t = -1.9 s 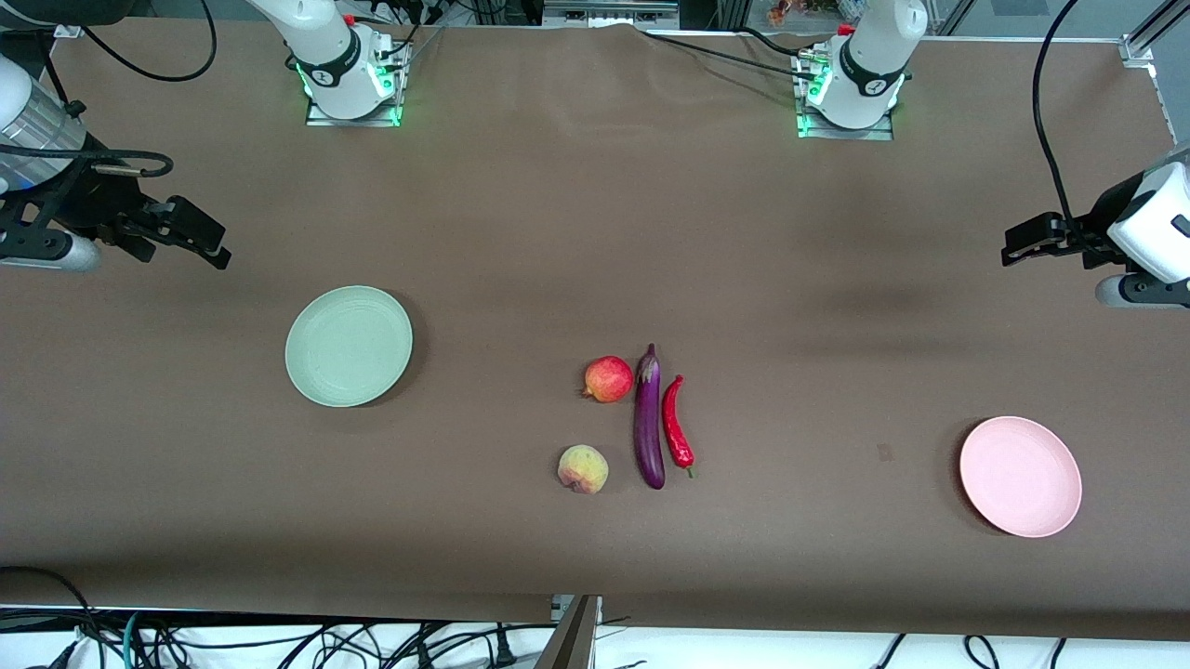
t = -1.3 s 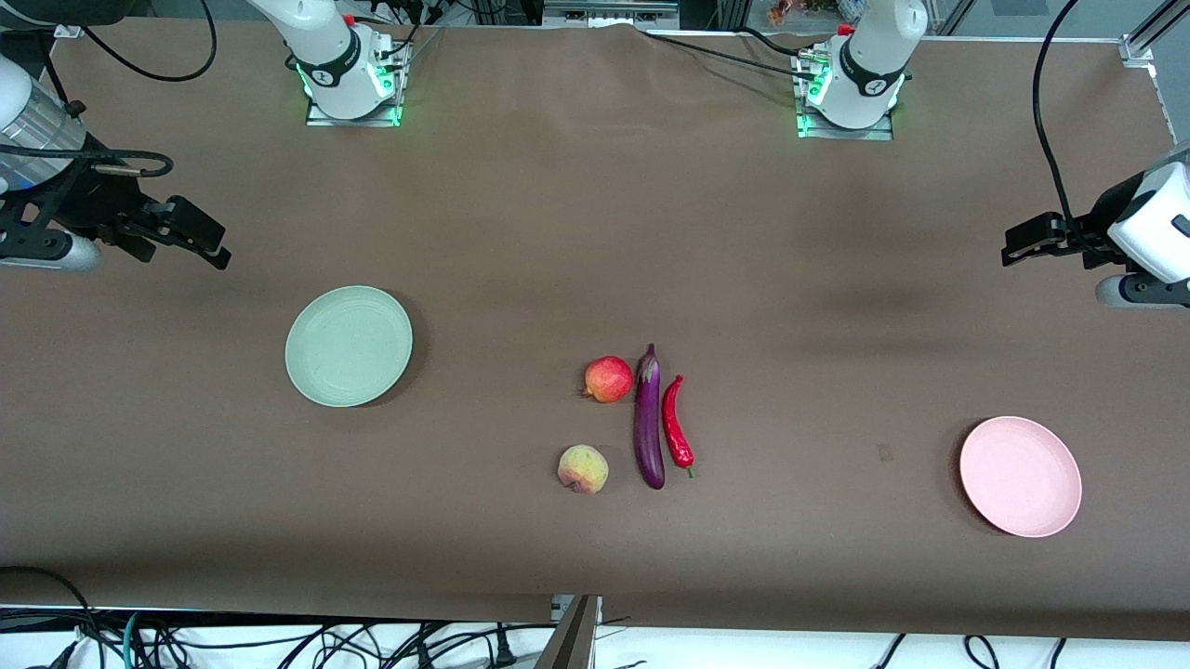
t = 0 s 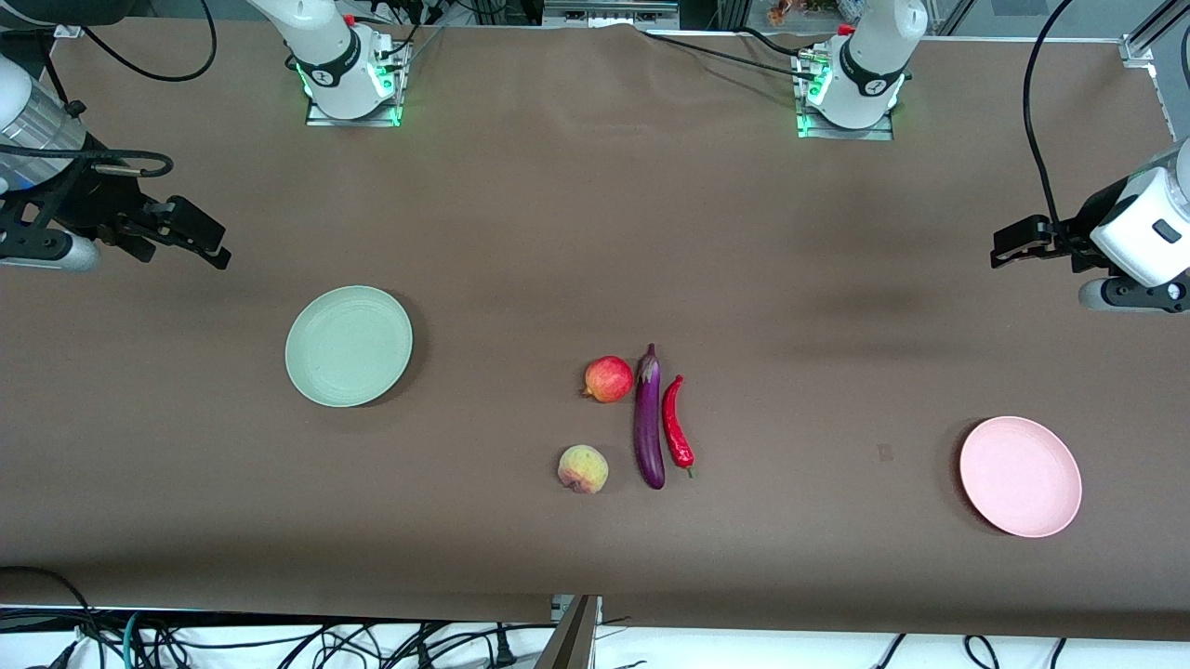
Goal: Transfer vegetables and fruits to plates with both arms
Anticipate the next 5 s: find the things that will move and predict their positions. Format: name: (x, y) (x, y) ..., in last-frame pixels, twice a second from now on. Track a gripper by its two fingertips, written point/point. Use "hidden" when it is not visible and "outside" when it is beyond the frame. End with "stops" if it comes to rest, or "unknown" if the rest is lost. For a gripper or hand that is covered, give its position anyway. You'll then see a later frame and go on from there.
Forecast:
robot's left gripper: (996, 260)/(1070, 263) (994, 263)/(1068, 266) (999, 266)/(1073, 268) (973, 274)/(1045, 278) (854, 329)/(918, 338) (728, 397)/(781, 397) (682, 414)/(732, 410) (663, 428)/(710, 421) (675, 437)/(720, 429) (668, 437)/(713, 427) (668, 434)/(700, 427)
robot's right gripper: (154, 257)/(223, 263) (154, 257)/(223, 263) (154, 257)/(223, 263) (154, 257)/(223, 263) (154, 257)/(222, 264) (153, 257)/(222, 264) (187, 277)/(253, 283) (289, 307)/(348, 308) (453, 349)/(504, 359) (567, 386)/(613, 399) (579, 393)/(624, 404)

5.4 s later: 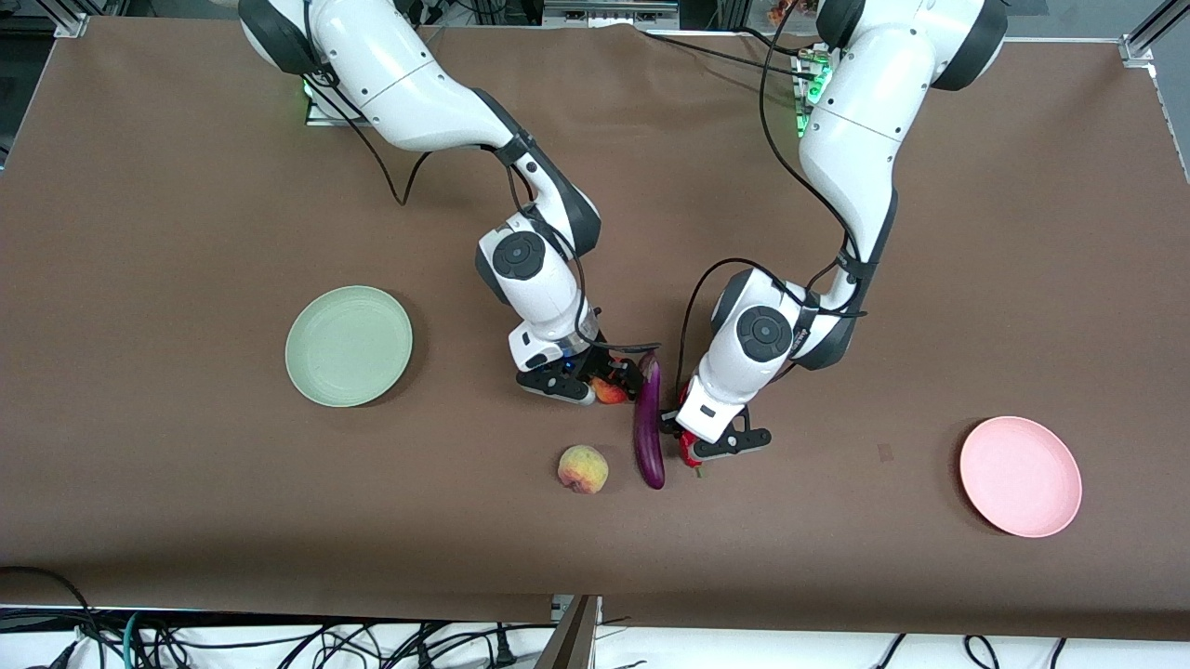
red pomegranate: (612, 381) (613, 376) (607, 366) (600, 359) (598, 364) (596, 369) (573, 370) (490, 363) (381, 361) (351, 372) (351, 374)
purple eggplant: (649, 418) (649, 418) (649, 418) (649, 418) (649, 418) (649, 418) (649, 418) (649, 418) (649, 418) (649, 418) (677, 434)
red chili pepper: (684, 427) (744, 456) (867, 457) (973, 459) (988, 467) (999, 474) stops
robot's left gripper: (676, 433)/(688, 430) (732, 461)/(745, 460) (851, 456)/(865, 458) (970, 461)/(984, 466) (991, 468)/(1005, 475) (982, 474)/(1017, 490) (904, 466)/(953, 488) (792, 449)/(838, 463) (672, 415)/(719, 420) (634, 412)/(681, 412) (653, 426)/(674, 426)
robot's right gripper: (587, 386)/(631, 397) (592, 399)/(612, 404) (565, 414)/(572, 416) (573, 387)/(603, 398) (573, 359)/(615, 381) (578, 359)/(619, 380) (564, 365)/(598, 382) (461, 358)/(503, 368) (337, 367)/(383, 366) (353, 369)/(407, 371) (471, 378)/(519, 394)

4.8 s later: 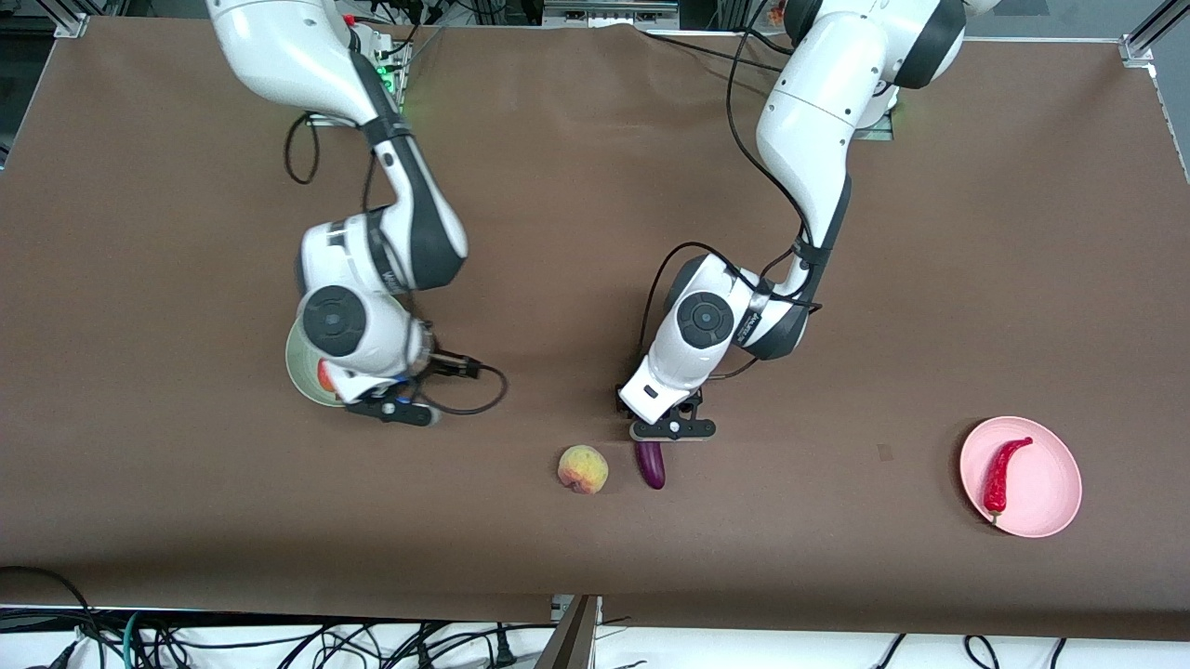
red pomegranate: (340, 374) (364, 374) (368, 372) (370, 372) (370, 372) (370, 372) (370, 372) hidden (370, 372) stops
yellow-pink peach: (582, 468) (582, 468) (582, 468) (582, 469) (582, 470) (582, 471) (572, 463) (500, 437) (366, 394) (330, 355) (348, 320)
purple eggplant: (649, 418) (708, 450) (870, 457) (990, 452) (1019, 448) (1016, 450) (1022, 454) (1013, 452) stops
robot's left gripper: (628, 413)/(663, 413) (689, 442)/(709, 443) (860, 452)/(879, 462) (1008, 439)/(1027, 450) (1013, 436)/(1030, 445) (1004, 438)/(1024, 449) (997, 439)/(1042, 462) (995, 437)/(1041, 460) (997, 414)/(1049, 433) (1063, 347)/(1132, 360) (1054, 262)/(1126, 262)
robot's right gripper: (414, 362)/(465, 373) (498, 411)/(545, 428) (535, 449)/(580, 463) (546, 457)/(590, 469) (551, 458)/(594, 468) (560, 466)/(592, 471) (559, 462)/(591, 468) (491, 436)/(527, 443) (317, 406)/(353, 401) (281, 366)/(318, 361) (280, 366)/(324, 366)

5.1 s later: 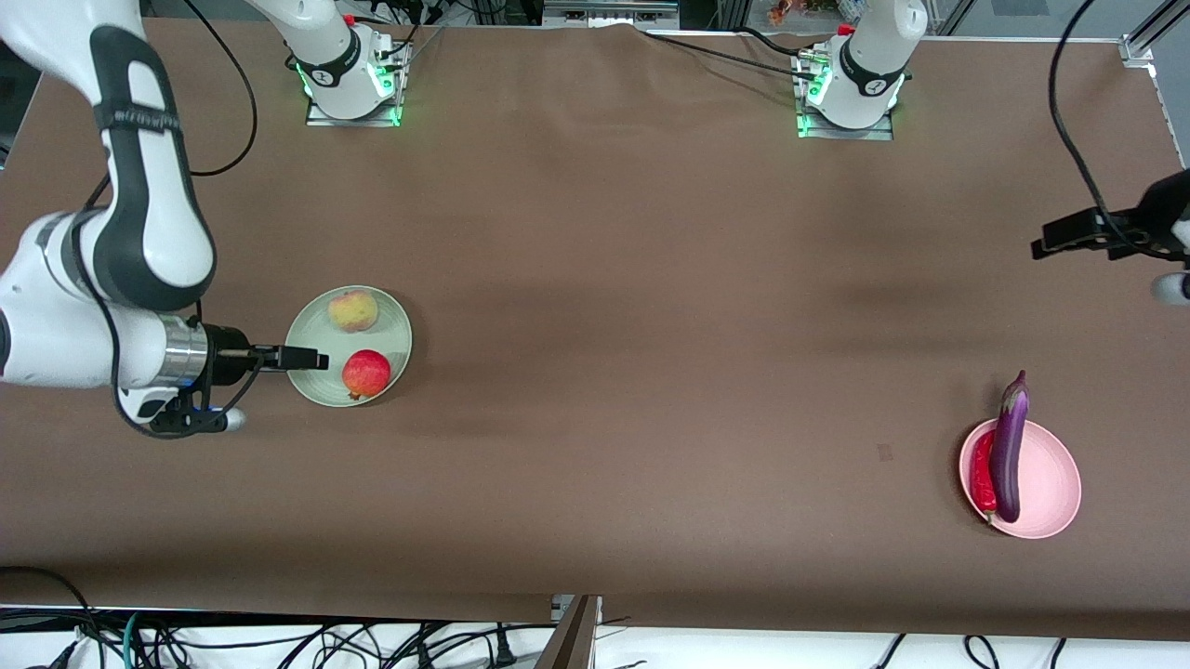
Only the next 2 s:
yellow-pink peach: (353, 310) (310, 350) (311, 368) (319, 370) (324, 372)
robot's left gripper: (1035, 251)/(1105, 251) (1011, 258)/(1084, 258) stops
robot's right gripper: (277, 364)/(323, 362) (210, 375)/(271, 367) (163, 303)/(229, 298) (159, 265)/(225, 260) (164, 268)/(231, 262)

